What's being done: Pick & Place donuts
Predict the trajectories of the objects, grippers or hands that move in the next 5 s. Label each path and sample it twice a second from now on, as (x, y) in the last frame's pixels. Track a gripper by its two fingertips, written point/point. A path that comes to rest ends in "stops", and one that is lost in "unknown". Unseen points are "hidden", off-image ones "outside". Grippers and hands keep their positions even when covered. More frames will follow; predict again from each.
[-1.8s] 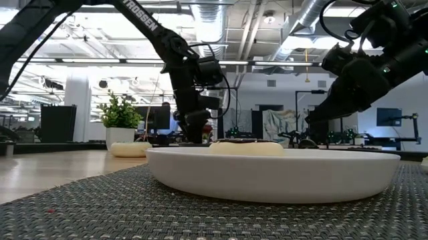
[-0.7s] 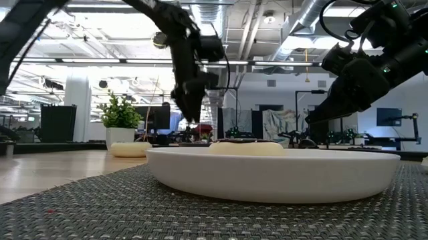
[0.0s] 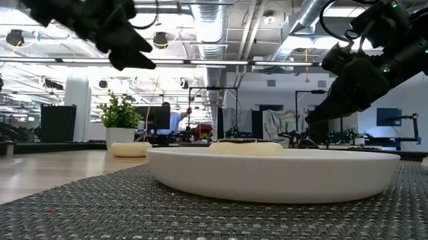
robot's left gripper: (156, 67)/(153, 51) (140, 94)/(138, 83) (138, 97)/(136, 90) (138, 97)/(135, 90) (139, 97)/(134, 90) (137, 98)/(133, 93) stops
robot's right gripper: (306, 122)/(306, 122) (298, 111)/(298, 111) (283, 90)/(283, 90) (302, 117)/(307, 118) (304, 152)/(319, 151) (303, 156)/(319, 155) (306, 156)/(316, 155) (277, 133)/(287, 133) (233, 105)/(241, 107) (222, 139)/(232, 139) (222, 139)/(235, 139)

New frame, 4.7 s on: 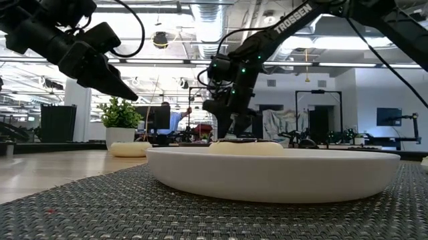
blue-iced donut with chocolate drizzle: (132, 149) (132, 149) (132, 149) (132, 149) (132, 149) (132, 149) (132, 149) (132, 149) (134, 149) (137, 149) (140, 149)
robot's left gripper: (138, 98)/(133, 94) (138, 98)/(133, 94) (137, 99)/(133, 93) (137, 99)/(134, 93) (131, 93)/(138, 90) (120, 117)/(132, 114) (123, 137)/(133, 140) (124, 149)/(133, 155) (125, 151)/(131, 154) (129, 141)/(135, 141) (135, 122)/(142, 125)
robot's right gripper: (221, 139)/(232, 140) (223, 139)/(235, 139) (247, 110)/(255, 112) (314, 95)/(318, 104) (333, 127)/(339, 132) (331, 142)/(337, 145) stops

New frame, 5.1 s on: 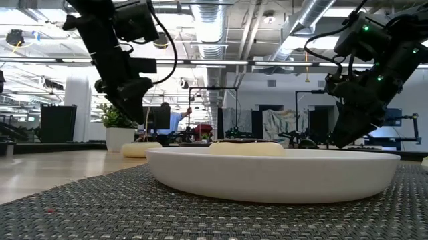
blue-iced donut with chocolate drizzle: (141, 149) (141, 149) (141, 149) (141, 149) (141, 149) (141, 149) (143, 149) (154, 138) (176, 103) (194, 72) (204, 90)
robot's left gripper: (135, 121)/(142, 124) (132, 129)/(142, 129) (126, 136)/(139, 137) (127, 142)/(140, 144) (131, 153)/(144, 157) (134, 153)/(143, 155) (134, 154)/(141, 155) (148, 141)/(155, 142) (177, 110)/(184, 107) (191, 81)/(197, 70) (207, 103)/(217, 100)

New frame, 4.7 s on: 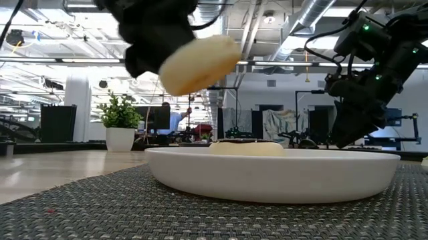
blue-iced donut with chocolate drizzle: (200, 65) (207, 107) (212, 134) stops
robot's left gripper: (202, 86)/(210, 75) (209, 124)/(220, 124) (202, 134)/(215, 135) (196, 121)/(209, 122) (167, 84)/(169, 91) (143, 103)/(144, 102) (135, 97)/(135, 96) (135, 101)/(135, 100) (132, 108)/(132, 106) stops
robot's right gripper: (331, 144)/(338, 147) (335, 144)/(341, 148) (334, 142)/(340, 147) (334, 143)/(341, 147) (334, 142)/(340, 147) (331, 140)/(337, 145) (302, 117)/(310, 125) (278, 94)/(291, 99) (277, 134)/(294, 135) (283, 159)/(299, 157) (280, 146)/(297, 145)

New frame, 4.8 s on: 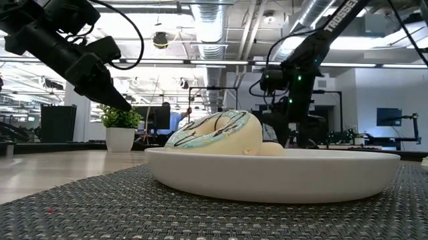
robot's left gripper: (131, 109)/(131, 108) (131, 109)/(131, 108) (131, 109)/(131, 108) (131, 109)/(131, 108) (131, 109)/(131, 108) (131, 109)/(131, 108) (130, 110)/(130, 109) (128, 112)/(128, 111) (128, 112)/(128, 111) (129, 111)/(129, 110) (137, 102)/(136, 101)
robot's right gripper: (282, 151)/(298, 150) (286, 157)/(302, 155) (287, 158)/(303, 156) (288, 158)/(301, 157) (288, 157)/(298, 156) (247, 124)/(256, 125) (226, 139)/(235, 139) (225, 142)/(238, 142) (227, 129)/(240, 130) (257, 95)/(269, 100) (355, 74)/(374, 86)

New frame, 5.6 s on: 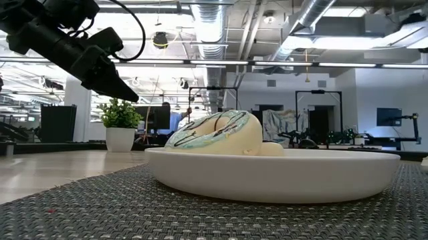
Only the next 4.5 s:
white-iced donut with blue sprinkles: hidden hidden hidden hidden (427, 100) (350, 89) (310, 112) (317, 134) (316, 138) (315, 142)
robot's right gripper: outside outside outside outside outside (354, 103)/(366, 114) (309, 131)/(320, 140) (310, 139)/(327, 151) (313, 138)/(332, 154) (315, 114)/(333, 133)

